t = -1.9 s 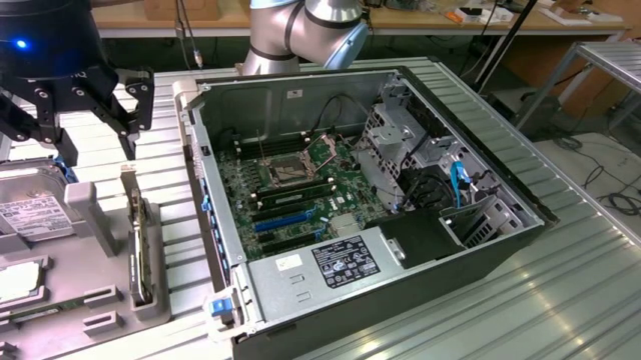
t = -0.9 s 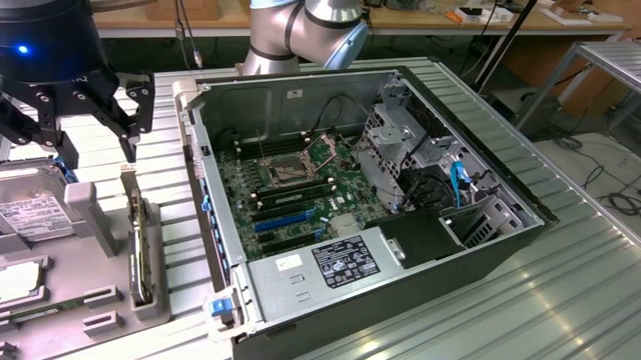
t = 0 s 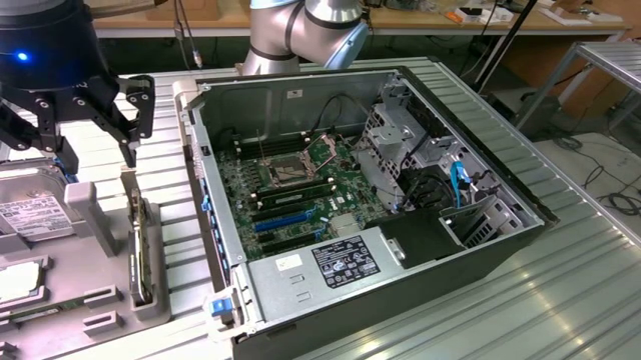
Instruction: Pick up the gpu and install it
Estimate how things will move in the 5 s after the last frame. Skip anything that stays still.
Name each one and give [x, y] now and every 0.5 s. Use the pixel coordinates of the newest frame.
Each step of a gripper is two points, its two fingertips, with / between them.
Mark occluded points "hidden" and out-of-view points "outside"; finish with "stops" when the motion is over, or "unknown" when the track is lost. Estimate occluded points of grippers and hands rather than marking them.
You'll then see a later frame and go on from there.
gripper: [129, 160]/[76, 166] [129, 163]/[76, 170] [129, 166]/[76, 172] [129, 168]/[75, 175] [129, 170]/[75, 177] [129, 172]/[75, 179] [129, 174]/[75, 181] [128, 175]/[74, 182] [128, 177]/[74, 184] stops

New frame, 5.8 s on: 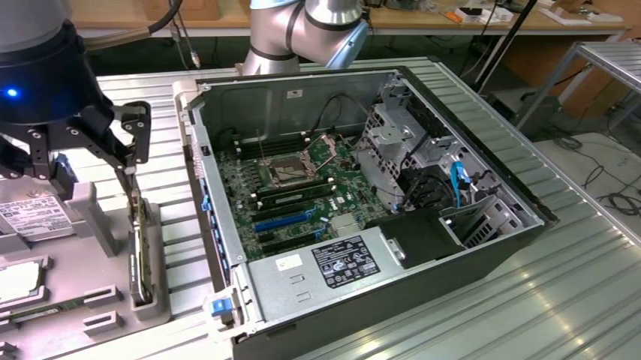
gripper: [125, 184]/[71, 192] [125, 186]/[71, 193] [125, 187]/[70, 194] [123, 189]/[69, 196] [123, 190]/[68, 198] [124, 192]/[69, 200] [124, 193]/[70, 201] [124, 193]/[70, 201] [125, 195]/[71, 203] stops

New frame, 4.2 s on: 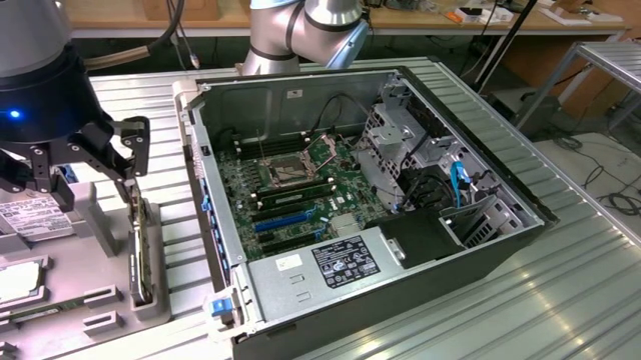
gripper: [125, 195]/[72, 203] [126, 197]/[73, 205] [127, 199]/[75, 207] [128, 201]/[76, 209] [129, 203]/[77, 211] [129, 205]/[78, 213] [130, 206]/[79, 214] [131, 208]/[81, 216] [132, 210]/[82, 218] stops

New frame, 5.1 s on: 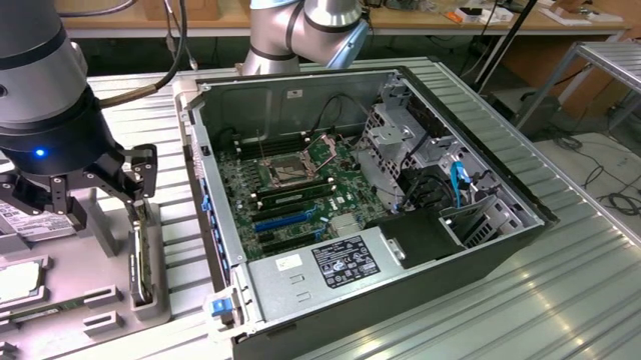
gripper: [134, 214]/[84, 222] [134, 215]/[86, 224] [135, 218]/[87, 226] [136, 219]/[88, 228] [137, 222]/[90, 230] [138, 224]/[91, 232] [139, 227]/[92, 235] [141, 237]/[94, 245] [142, 237]/[95, 246] [147, 237]/[101, 245] [148, 240]/[103, 249]

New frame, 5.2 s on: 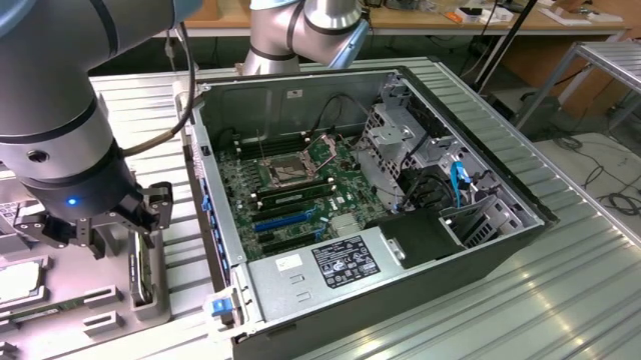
gripper: [149, 241]/[103, 250] [150, 245]/[105, 254] [151, 247]/[107, 256] [151, 249]/[108, 257] [152, 249]/[108, 258] [152, 250]/[109, 259] [152, 251]/[109, 260] [151, 251]/[111, 260] [148, 253]/[117, 259] stops

